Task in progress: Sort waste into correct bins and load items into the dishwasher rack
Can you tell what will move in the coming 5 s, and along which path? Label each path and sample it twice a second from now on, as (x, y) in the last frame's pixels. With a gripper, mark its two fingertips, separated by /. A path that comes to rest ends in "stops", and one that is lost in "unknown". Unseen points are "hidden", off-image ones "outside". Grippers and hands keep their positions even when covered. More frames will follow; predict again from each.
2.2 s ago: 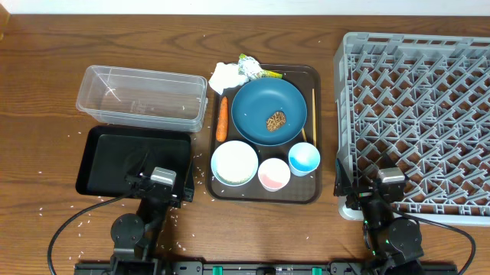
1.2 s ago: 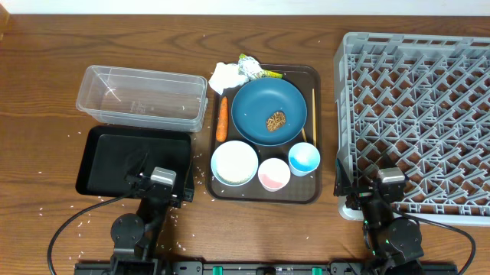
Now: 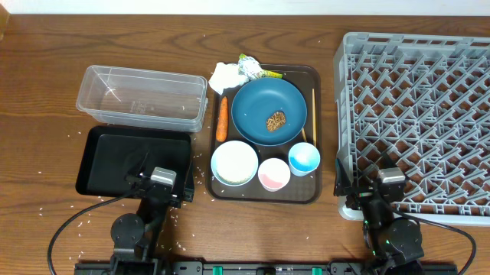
pink cup: (274, 174) (274, 174) (274, 174) (274, 174) (274, 174) (274, 174) (274, 175) (273, 169) (268, 135) (265, 95) (290, 89)
robot's left gripper: (151, 153)/(191, 163) (161, 147)/(201, 163) (156, 125)/(197, 136) (183, 105)/(219, 108) (208, 117)/(245, 126) (236, 147)/(262, 158) (257, 168)/(269, 174) (258, 172)/(259, 173) (252, 120)/(253, 121) (259, 82)/(259, 82) (265, 88)/(265, 89)
robot's right gripper: (339, 160)/(380, 154) (338, 158)/(381, 145) (335, 128)/(381, 115) (310, 106)/(352, 95) (359, 90)/(402, 102) (368, 96)/(410, 112) (370, 94)/(412, 110) (370, 96)/(412, 112) (352, 91)/(392, 99) (296, 105)/(307, 78) (272, 118)/(274, 87)

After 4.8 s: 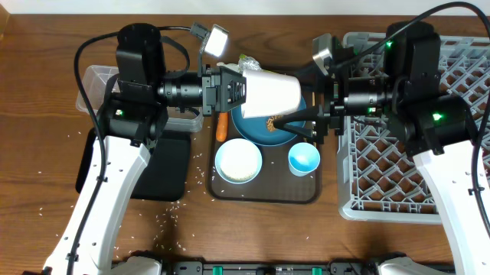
pink cup: (270, 94) (320, 83) (371, 71) hidden (479, 156) (476, 153) stops
light blue cup: (304, 159) (304, 159) (304, 159) (304, 159) (304, 159) (304, 159) (304, 159) (302, 160) (299, 161) (297, 163) (268, 119)
robot's left gripper: (264, 87)/(264, 87) (264, 85)/(267, 89) (240, 66)/(249, 72) (237, 65)/(246, 71) (237, 66)/(246, 71) (237, 68)/(246, 72) (234, 104)/(258, 108) (257, 132)/(278, 141) (278, 152)/(296, 164) (286, 164)/(287, 165) (243, 94)/(244, 94)
robot's right gripper: (276, 120)/(279, 83) (273, 113)/(277, 95) (358, 82)/(375, 81) outside outside (475, 138)/(488, 170) (441, 87)/(468, 110) (414, 82)/(444, 103) (416, 82)/(446, 104) (415, 84)/(446, 107) (397, 80)/(428, 93)

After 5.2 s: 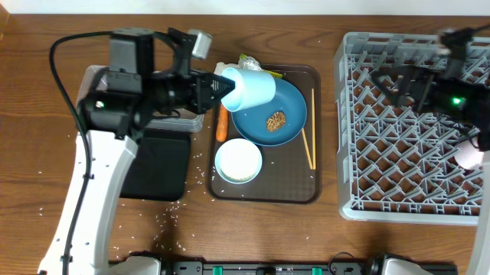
light blue cup: (249, 89) (253, 96) (256, 104) (300, 86) (420, 100) (471, 158) (463, 168) (456, 173) stops
robot's left gripper: (233, 85)/(234, 85) (246, 95)/(246, 95) (246, 97)/(246, 97) (237, 82)/(248, 89) (231, 78)/(246, 85) (231, 78)/(246, 84) (231, 78)/(246, 84) (223, 88)/(244, 91) (201, 123)/(231, 127) (210, 114)/(238, 118) (228, 117)/(248, 120)
robot's right gripper: (364, 75)/(387, 73) (281, 120)/(287, 81) (259, 124)/(260, 96) (300, 94)/(311, 78) (445, 113)/(466, 126) (473, 153)/outside (455, 156)/(483, 180) (447, 114)/(473, 141) (395, 70)/(429, 82) (387, 70)/(422, 82) (386, 72)/(421, 84)

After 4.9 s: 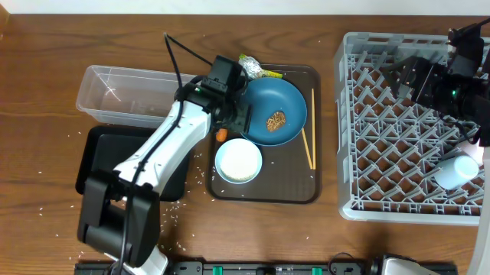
dark blue plate: (269, 112) (269, 112) (276, 115) (278, 115) (261, 111) (182, 127) (119, 173) (110, 164) (104, 151) (112, 137) (142, 125)
brown food scrap: (276, 121) (276, 121) (280, 125) (279, 127) (262, 125) (190, 142) (143, 181) (128, 175) (129, 160) (149, 157) (165, 160)
robot's left gripper: (226, 116)/(248, 120) (233, 123)/(246, 124) (241, 124)/(246, 124) (245, 119)/(246, 119) (229, 105)/(230, 105) (127, 144)/(129, 144) (70, 183)/(71, 183) (74, 171)/(75, 171) (72, 152)/(73, 152) (80, 140)/(81, 140) (94, 124)/(95, 123)

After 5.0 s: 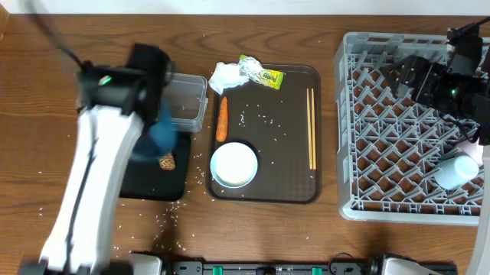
dark blue plate: (142, 125) (207, 107) (272, 88) (339, 67) (407, 47) hidden hidden (475, 93) (470, 92) hidden hidden
robot's left gripper: (94, 124)/(95, 123) (175, 89)/(176, 89) (207, 88)/(208, 88) (193, 79)/(234, 81) (189, 78)/(236, 81) (187, 84)/(234, 87) (187, 85)/(234, 88) (187, 87)/(234, 90) stops
robot's right gripper: (384, 70)/(420, 82) (306, 71)/(336, 59) (287, 75)/(304, 70) (307, 65)/(307, 65) (484, 56)/(484, 56) outside outside outside outside outside outside

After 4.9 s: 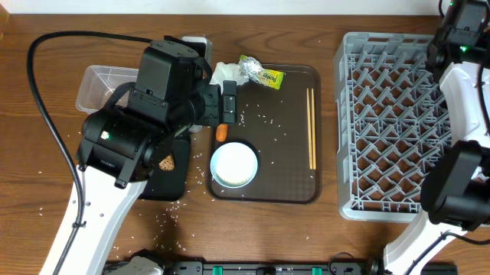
dark blue plate: hidden (469, 87) (418, 102) stops
yellow-green foil wrapper: (260, 71) (260, 71) (260, 71) (260, 71) (260, 71) (260, 71) (260, 71) (260, 71) (262, 74) (272, 78) (274, 79)
robot's left gripper: (186, 89)/(233, 92) (186, 90)/(233, 93) (183, 89)/(230, 94) (164, 88)/(214, 93) (147, 111)/(196, 115) (149, 111)/(198, 115) (186, 61)/(228, 68) (226, 52)/(257, 63) (239, 56)/(265, 65) (251, 61)/(254, 62) (244, 61)/(267, 69)
robot's right gripper: outside (453, 60)/(480, 48) (400, 57)/(439, 53) (354, 63)/(391, 59) (292, 91)/(317, 90) (265, 71)/(284, 69) (312, 58)/(343, 58) (337, 83)/(379, 86) (337, 88)/(379, 91) (337, 93)/(379, 97) (337, 94)/(379, 97)

